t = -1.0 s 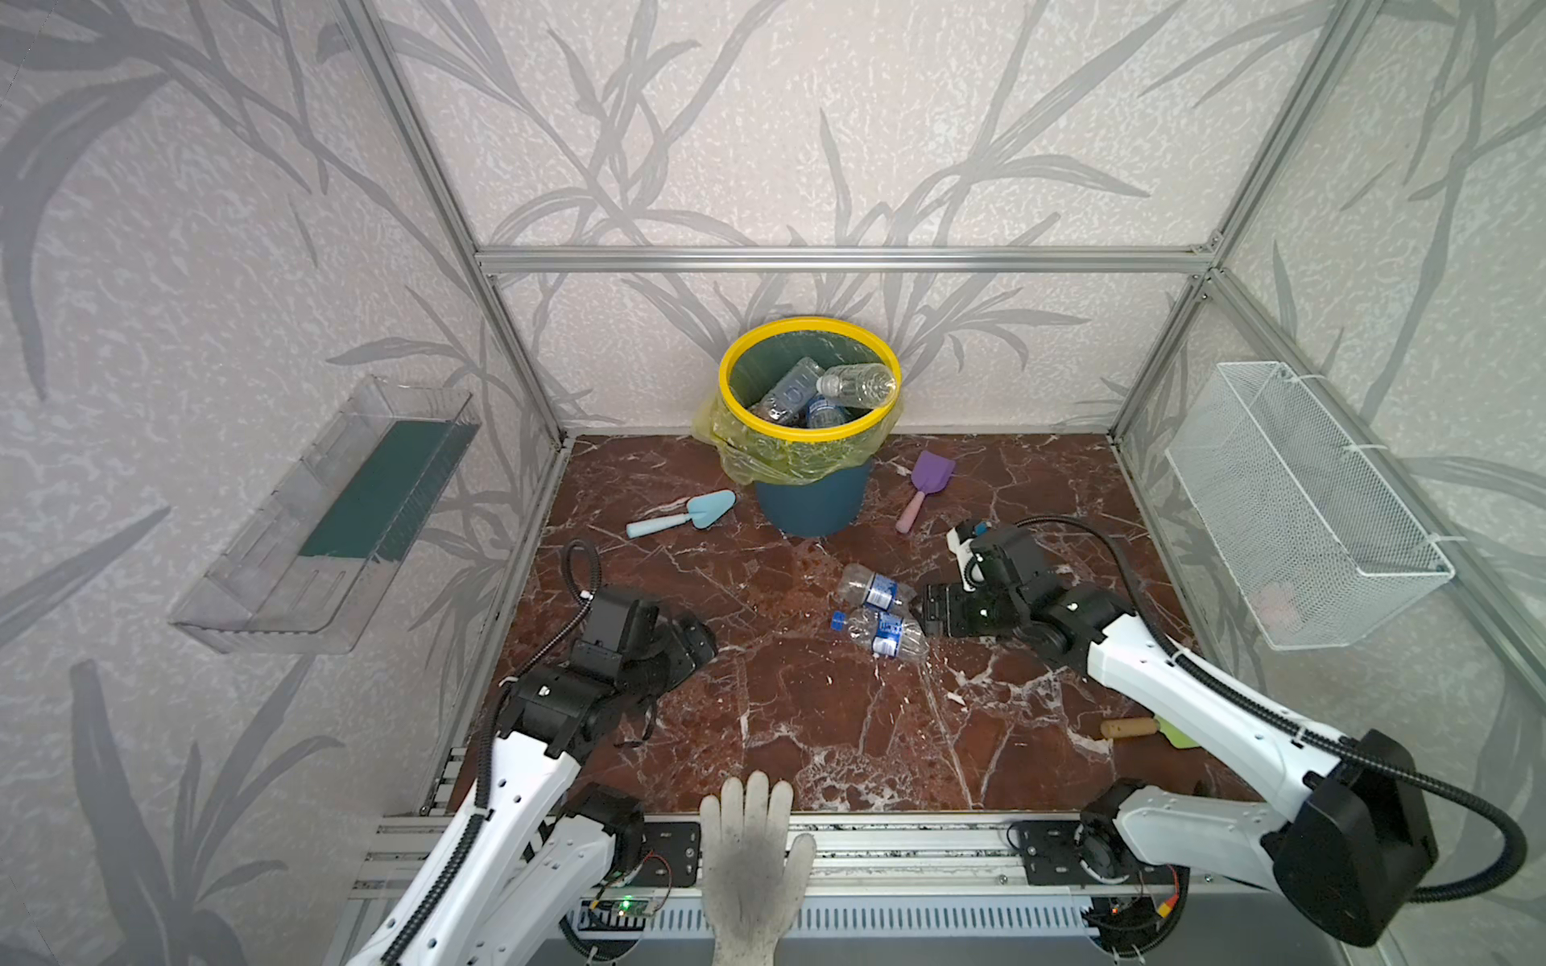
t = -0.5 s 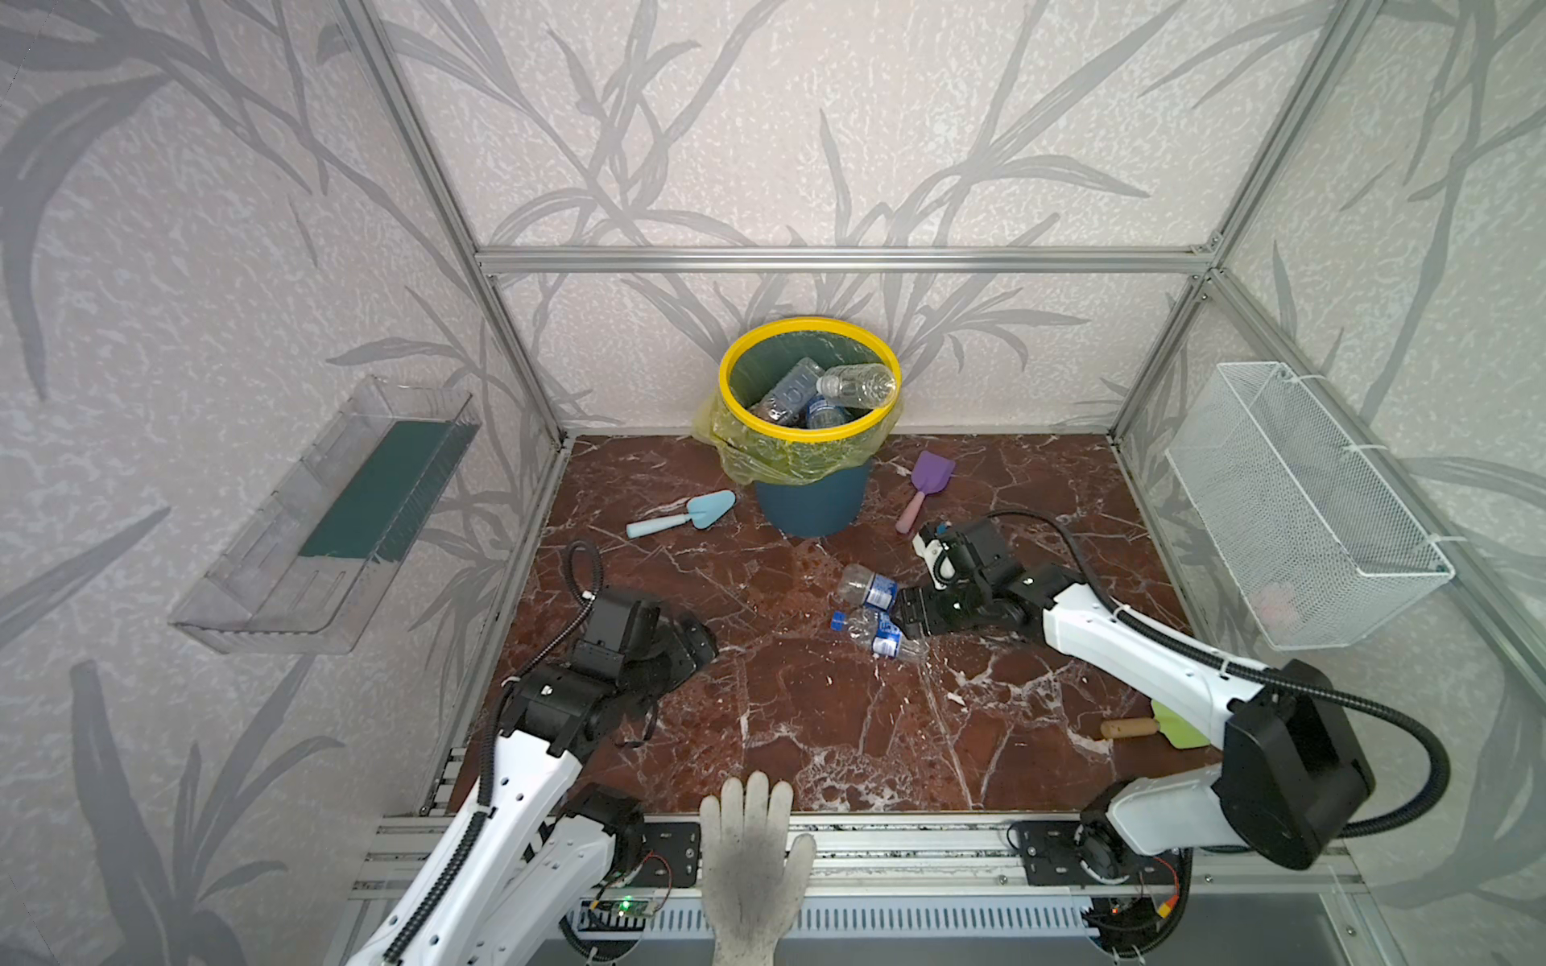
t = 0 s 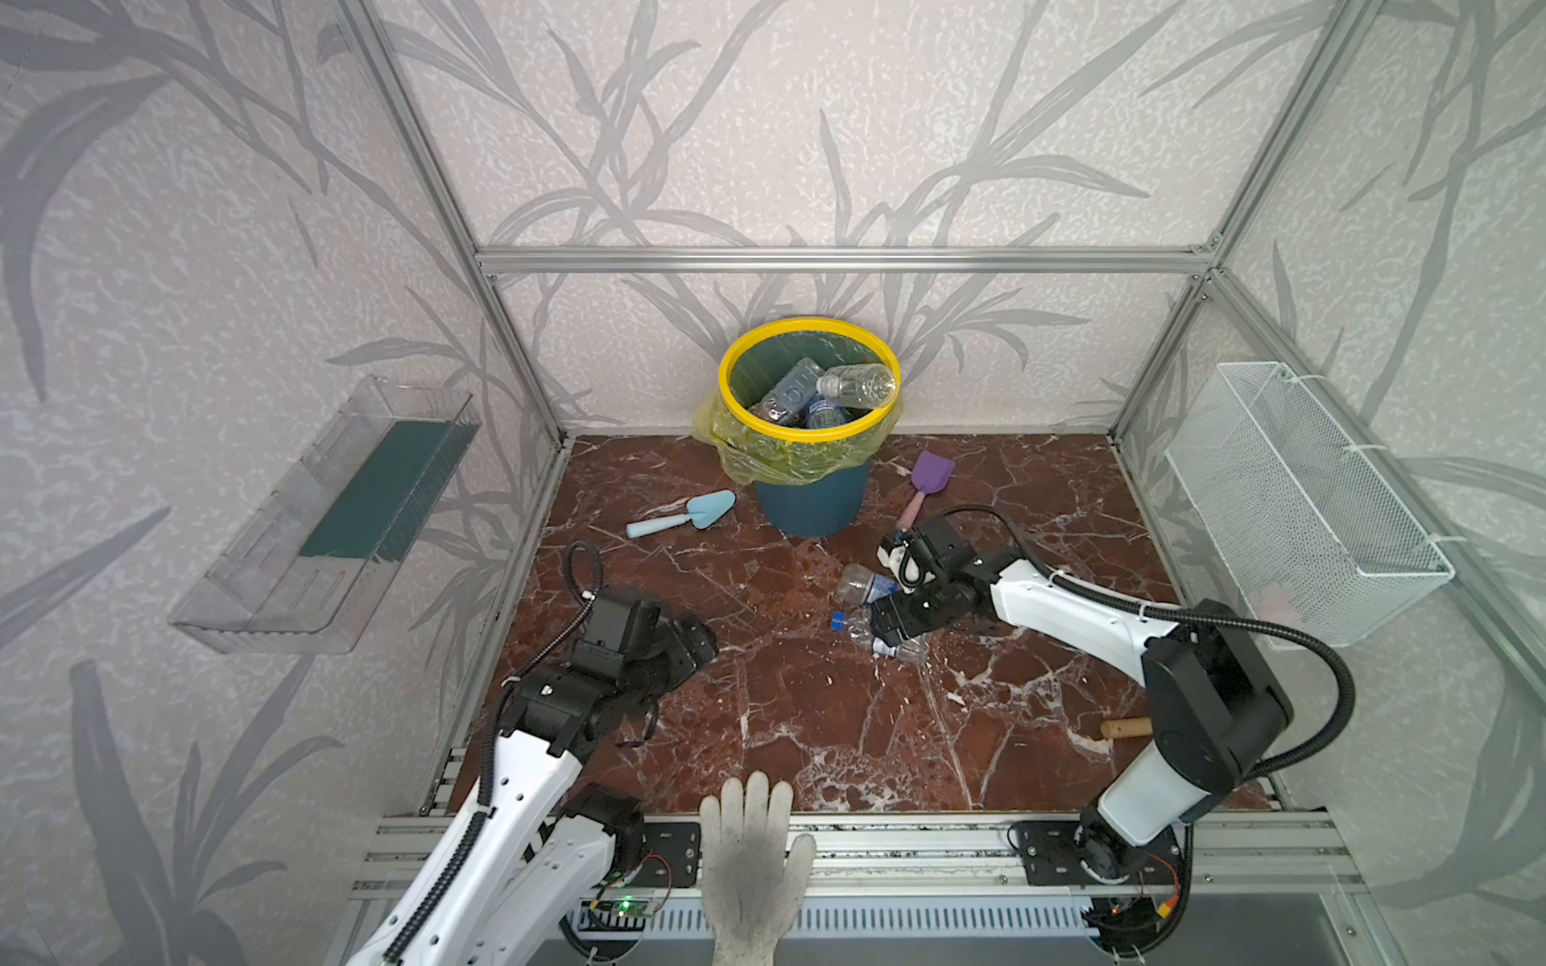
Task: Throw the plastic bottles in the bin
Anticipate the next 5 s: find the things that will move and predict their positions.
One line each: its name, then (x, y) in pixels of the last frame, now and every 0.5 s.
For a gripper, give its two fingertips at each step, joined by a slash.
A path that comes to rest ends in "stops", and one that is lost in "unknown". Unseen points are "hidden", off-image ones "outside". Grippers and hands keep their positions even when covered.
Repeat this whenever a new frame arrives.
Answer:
clear plastic bottle with blue cap: (877, 630) (869, 641) (863, 650) (866, 654) (873, 664) (817, 400) (775, 387) (764, 399) stops
robot's right gripper: (872, 630)/(913, 613) (856, 689)/(892, 661) (844, 673)/(883, 649) (861, 679)/(888, 665) (879, 714)/(905, 702) (792, 351)/(852, 342) (896, 524)/(956, 511) (898, 598)/(949, 590) (873, 592)/(918, 578) (855, 590)/(897, 573) (855, 614)/(886, 599)

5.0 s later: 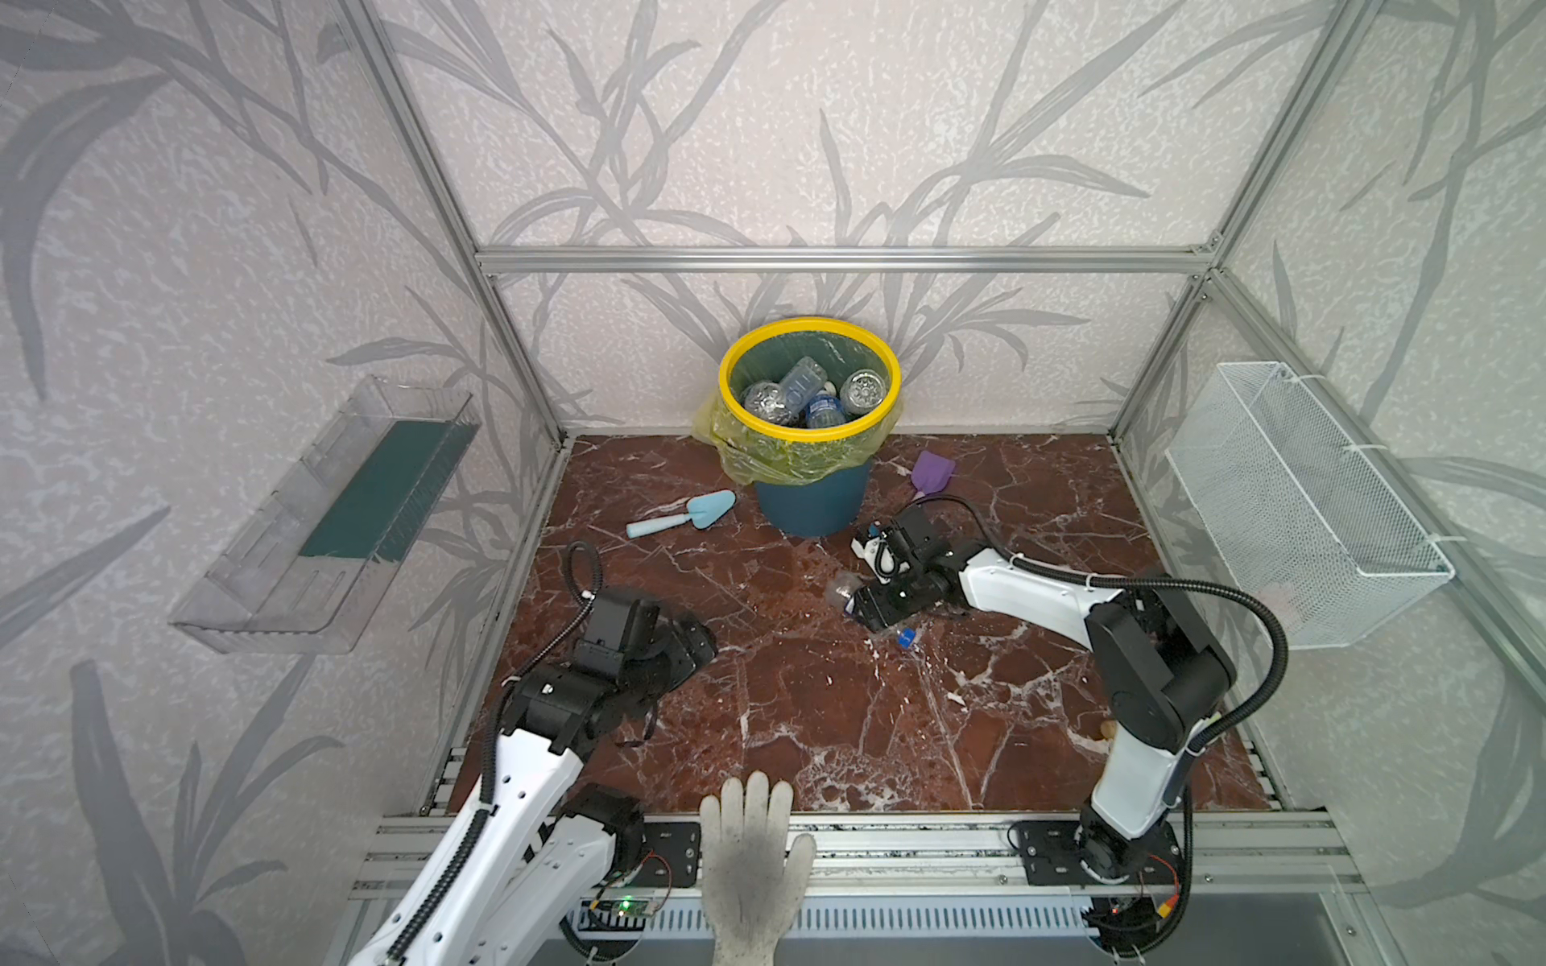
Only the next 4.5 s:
clear plastic bottle with blue cap: (870, 609) (900, 652) (927, 696) (886, 585) (849, 453) (833, 401) stops
robot's left gripper: (664, 677)/(712, 636) (666, 677)/(714, 636) (669, 674)/(717, 633) (668, 675)/(716, 634) (659, 667)/(708, 626) (655, 665)/(705, 625) (583, 580)/(641, 539) (537, 615)/(595, 576) (567, 593)/(624, 567) (595, 578)/(650, 563)
robot's right gripper: (855, 614)/(886, 599) (887, 664)/(911, 653) (917, 723)/(944, 714) (861, 509)/(893, 501) (842, 472)/(901, 463) (976, 610)/(1032, 619) (1000, 586)/(1057, 588) (1020, 581)/(1078, 588) (1006, 566)/(1061, 566) (996, 562)/(1050, 558)

